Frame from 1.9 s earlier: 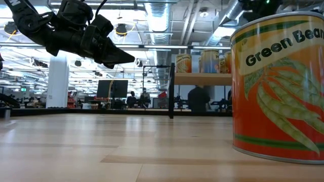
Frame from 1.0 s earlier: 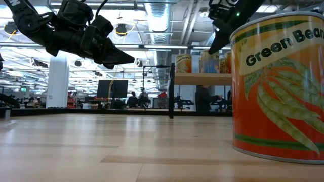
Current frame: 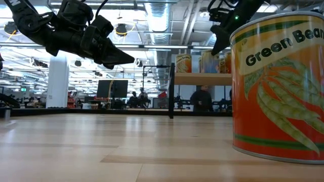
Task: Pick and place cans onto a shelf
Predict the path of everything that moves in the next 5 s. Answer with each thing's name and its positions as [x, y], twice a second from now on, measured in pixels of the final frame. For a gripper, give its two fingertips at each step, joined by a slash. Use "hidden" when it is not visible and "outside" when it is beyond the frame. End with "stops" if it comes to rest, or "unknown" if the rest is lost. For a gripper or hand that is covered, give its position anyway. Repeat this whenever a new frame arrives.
red and yellow green beans can: [282, 88] [282, 88] [282, 88] [282, 88] [282, 88] [282, 88] [281, 88] [269, 84] [230, 50] [203, 34] [193, 47]
robot's left gripper: [133, 61]/[133, 60] [133, 57]/[133, 57] [131, 43]/[131, 43] [122, 43]/[121, 42] [125, 45]/[124, 44] stops
robot's right gripper: [212, 54]/[212, 54] [215, 35]/[215, 35] [204, 14]/[204, 14] outside outside outside/[290, 7] [306, 2]/[277, 15] [320, 32]/[287, 40] [269, 37]/[267, 38] outside [188, 26]/[188, 26]

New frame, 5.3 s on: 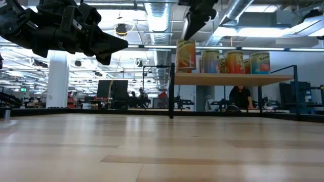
red and yellow green beans can: [186, 55] [186, 59] stops
robot's left gripper: [127, 45]/[127, 45] [127, 44]/[127, 44] [127, 44]/[127, 44] [127, 44]/[127, 44] [127, 43]/[127, 43] [127, 39]/[127, 39] [129, 39]/[128, 38] [126, 42]/[126, 42] [108, 42]/[108, 42] [93, 40]/[93, 40] [89, 46]/[89, 45]
robot's right gripper: [185, 40]/[185, 40] [184, 46]/[184, 46] [185, 47]/[184, 47] [185, 48]/[185, 47] [180, 27]/[180, 27] [187, 31]/[187, 31] [210, 43]/[210, 43] [234, 52]/[234, 53] [244, 58]/[244, 58] [247, 54]/[248, 54] [248, 58]/[248, 58]

